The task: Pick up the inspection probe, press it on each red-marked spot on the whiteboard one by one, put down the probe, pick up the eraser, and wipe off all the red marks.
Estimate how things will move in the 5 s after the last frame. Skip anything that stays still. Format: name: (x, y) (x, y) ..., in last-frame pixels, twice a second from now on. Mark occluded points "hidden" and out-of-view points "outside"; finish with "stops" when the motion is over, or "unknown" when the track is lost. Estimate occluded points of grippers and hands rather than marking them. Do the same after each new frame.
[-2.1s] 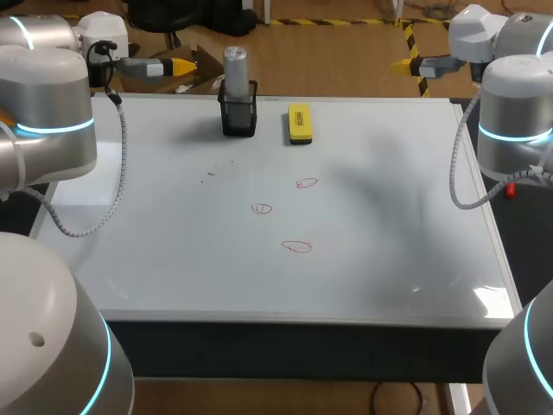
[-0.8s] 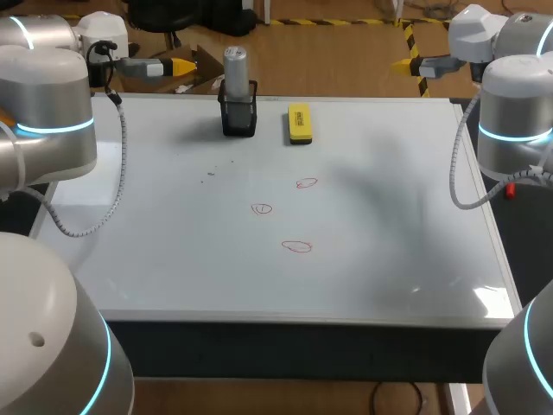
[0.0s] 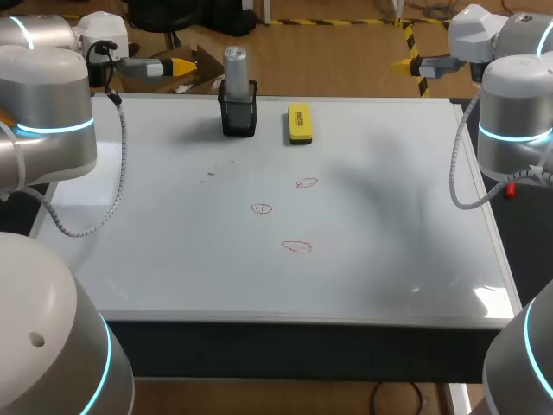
gray cylindrical inspection probe: (237, 89) (237, 89) (237, 89) (237, 89) (237, 89) (238, 90) (239, 88) (239, 73) (234, 50) (225, 41) (216, 77)
robot's left gripper: (163, 55) (190, 59) (216, 56) (238, 68) (249, 73) (250, 74) (249, 72) (250, 53) (245, 26) (237, 22) (227, 58)

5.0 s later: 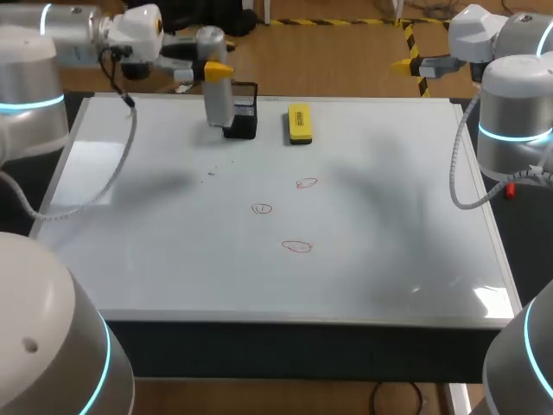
gray cylindrical inspection probe: (216, 77) (192, 94) (182, 96) (182, 93) stops
robot's left gripper: (227, 58) (202, 79) (192, 74) stops
robot's right gripper: (419, 47) (419, 47) (419, 47) (419, 47) (402, 27) (362, 26) (341, 45) (328, 62) (328, 56) (324, 57) (315, 85)

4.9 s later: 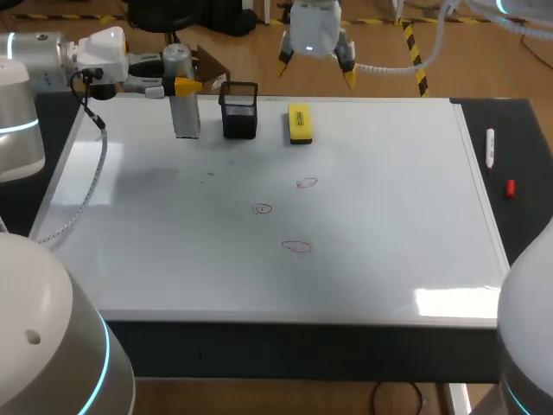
yellow whiteboard eraser: (300, 124) (300, 124) (300, 124) (300, 124) (300, 124) (303, 124) (306, 124) (316, 117) (347, 103) (385, 110) (411, 126)
robot's right gripper: (316, 81) (309, 94) (311, 110) (310, 118) (307, 120) (306, 126) (306, 126) (316, 118) (348, 105) (388, 113) (414, 128)

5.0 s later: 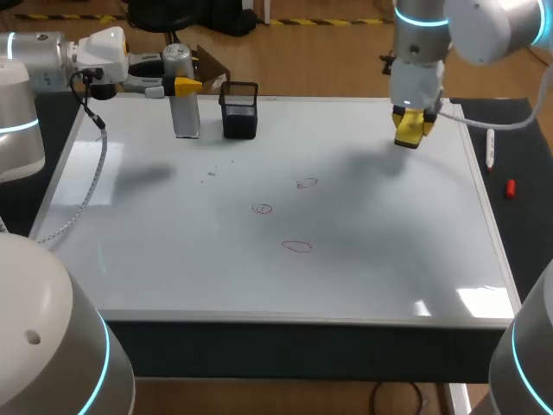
gray cylindrical inspection probe: (182, 91) (182, 91) (182, 91) (189, 97) (219, 119) (247, 147) (256, 160) (257, 163) (256, 159) (246, 141) (218, 118)
yellow whiteboard eraser: (411, 126) (420, 137) (423, 140) stops
robot's left gripper: (193, 71) (193, 71) (193, 71) (194, 72) (232, 99) (262, 129) (267, 143) (270, 147) (267, 143) (261, 124) (228, 98)
robot's right gripper: (414, 128) (422, 140) stops

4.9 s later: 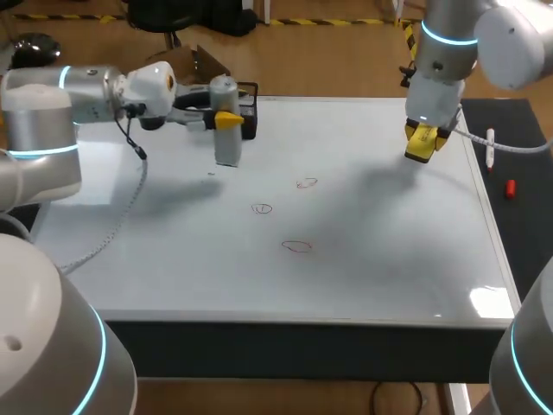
gray cylindrical inspection probe: (226, 121) (186, 107) (159, 104) (154, 105) stops
yellow whiteboard eraser: (423, 140) (423, 140) (423, 140) (423, 140) (413, 138) (378, 144) (325, 161) (274, 182) (249, 198) (246, 203) (248, 207)
robot's left gripper: (236, 102) (194, 89) (167, 85) (162, 85) stops
robot's right gripper: (425, 142) (425, 142) (425, 142) (425, 142) (424, 140) (378, 143) (327, 163) (276, 183) (247, 197) (241, 204) (242, 209)

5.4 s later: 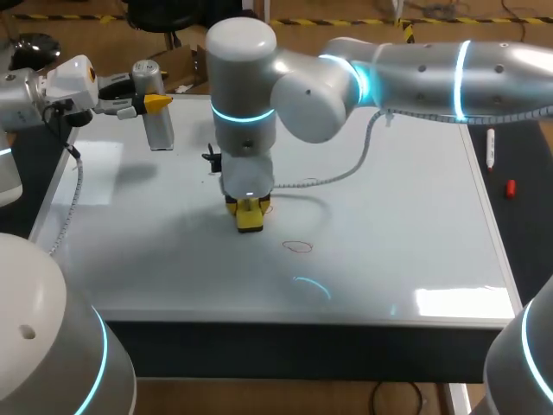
yellow whiteboard eraser: (249, 210) (266, 208) (282, 209) (286, 198) (305, 171) (348, 148) (385, 134) (405, 126) (411, 124) (417, 122) (421, 121)
robot's right gripper: (250, 211) (267, 208) (286, 209) (285, 202) (298, 171) (349, 146) (388, 134) (410, 125) (420, 125) stops

